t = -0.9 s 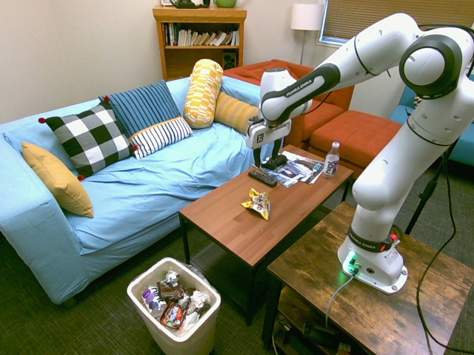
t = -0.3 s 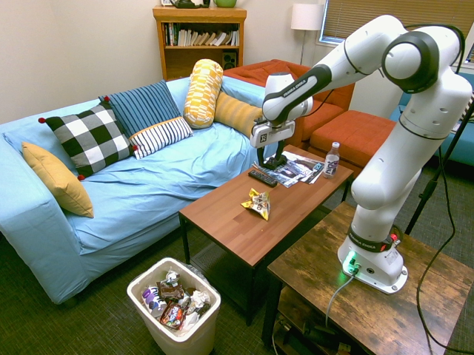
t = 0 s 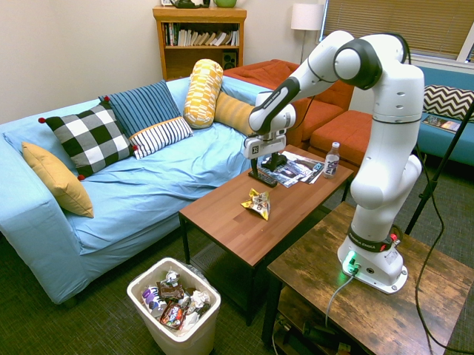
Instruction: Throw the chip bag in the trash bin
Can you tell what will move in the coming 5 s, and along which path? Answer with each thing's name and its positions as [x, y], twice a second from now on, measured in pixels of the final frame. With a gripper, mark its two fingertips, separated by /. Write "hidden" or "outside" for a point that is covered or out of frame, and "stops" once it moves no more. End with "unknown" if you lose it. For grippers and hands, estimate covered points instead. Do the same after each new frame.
yellow chip bag: [257, 203] [257, 203] [257, 203] [257, 203] [257, 204] [256, 205] [246, 197] [213, 209] [181, 256] [176, 264] [188, 291]
robot gripper: [256, 176]/[273, 170] [255, 193]/[270, 187] [256, 202]/[272, 196] [257, 204]/[272, 199] [261, 204]/[271, 201] [264, 203]/[269, 201] [254, 192]/[257, 191] [222, 202]/[225, 201] [186, 246]/[188, 244] [181, 254]/[183, 251] [177, 255]/[187, 244]

